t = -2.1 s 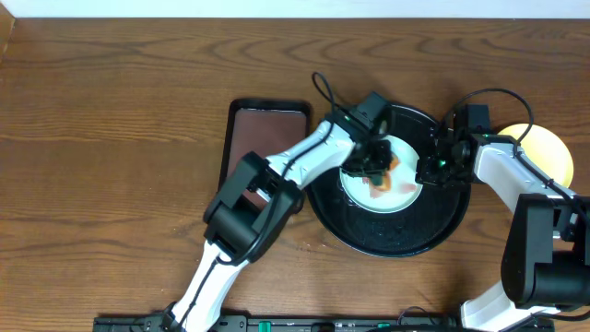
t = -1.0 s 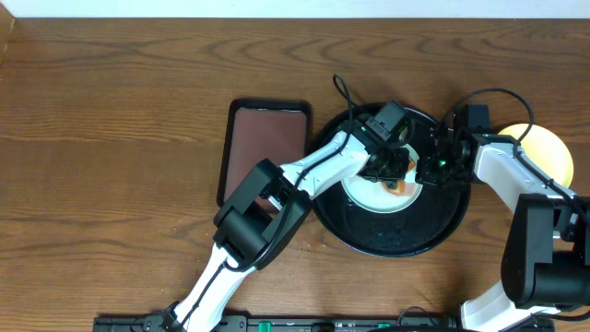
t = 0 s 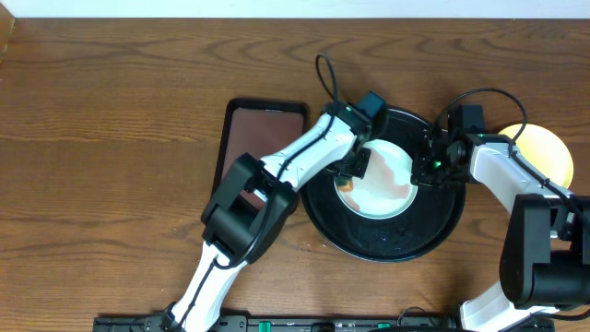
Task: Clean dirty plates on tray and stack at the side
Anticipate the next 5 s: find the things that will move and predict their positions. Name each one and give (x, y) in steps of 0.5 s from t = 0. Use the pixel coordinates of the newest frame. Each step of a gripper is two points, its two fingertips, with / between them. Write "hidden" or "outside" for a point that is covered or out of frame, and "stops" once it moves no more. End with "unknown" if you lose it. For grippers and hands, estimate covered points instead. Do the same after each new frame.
pale green plate: (375, 179) (376, 180) (376, 179) (373, 170) (376, 166) (376, 165) (371, 172) (371, 172) (372, 172) (366, 163) (333, 123)
green and orange sponge: (347, 177) (366, 187) (355, 188) (351, 161) (367, 154) (372, 150) (358, 163) (325, 166) (244, 138) (245, 172) (245, 170)
robot's left gripper: (341, 175)/(343, 176) (376, 184)/(378, 184) (364, 199)/(366, 199) (341, 153)/(343, 153) (353, 133)/(355, 134) (353, 135)/(354, 136) (336, 157)/(337, 158) (334, 162)/(336, 163) (237, 133)/(239, 133) (212, 151)/(247, 147) (189, 130)/(228, 122)
robot's right gripper: (414, 180)/(414, 180) (414, 180)/(414, 180) (414, 180)/(414, 180) (412, 180)/(412, 180) (412, 178)/(412, 178) (413, 177)/(413, 177) (410, 177)/(410, 177) (411, 178)/(411, 178) (410, 174)/(410, 174) (409, 170)/(409, 170) (391, 113)/(391, 113)

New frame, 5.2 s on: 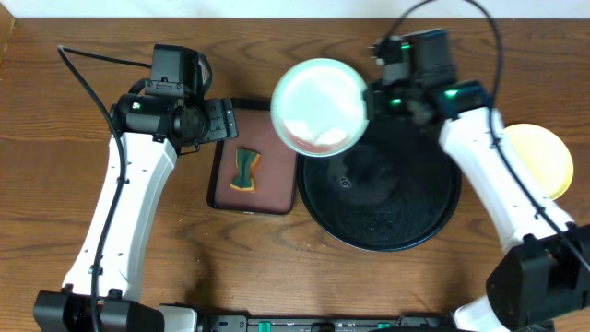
pale green plate: (320, 107) (274, 105) (268, 102) (271, 99) (273, 97) (274, 98) (275, 99) (277, 101) (278, 107) (312, 106) (422, 100)
robot's right gripper: (359, 94)/(359, 94) (306, 86)/(306, 86) (304, 79)/(304, 79) (302, 77)/(302, 77) (300, 77)/(300, 77) (297, 78)/(297, 78) (295, 78)/(295, 78) (297, 76)/(297, 76) (295, 84)/(295, 84) (331, 107)/(331, 107) (466, 99)/(466, 99)

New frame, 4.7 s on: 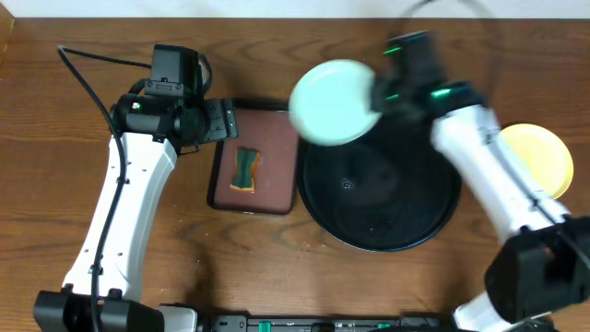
pale green plate: (335, 101) (480, 99) (506, 130) (531, 162) stops
robot's left gripper: (188, 130)/(228, 122) (188, 130)/(228, 122) (188, 130)/(228, 122) (188, 130)/(228, 122) (188, 130)/(228, 122) (188, 130)/(228, 122) (188, 130)/(228, 122) (188, 130)/(228, 122) (188, 130)/(228, 122) (188, 130)/(228, 122) (157, 141)/(202, 132)
robot's right gripper: (377, 92)/(377, 92) (525, 119)/(525, 119) (567, 185)/(567, 186) (566, 116)/(583, 139) (453, 146)/(502, 144) (455, 189)/(508, 193) (436, 199)/(489, 194) (433, 189)/(484, 187) stops

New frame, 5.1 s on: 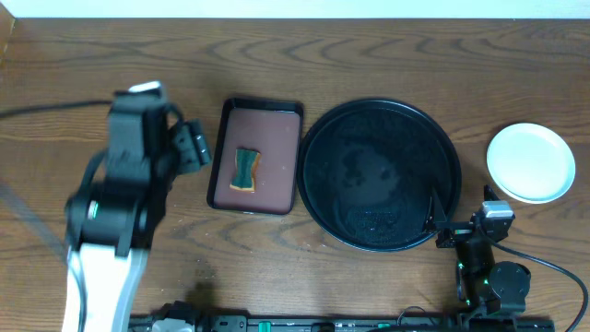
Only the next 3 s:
robot's left gripper: (145, 141)/(192, 130) (122, 186)/(164, 168) (136, 204)/(175, 188) (143, 201)/(180, 186) stops

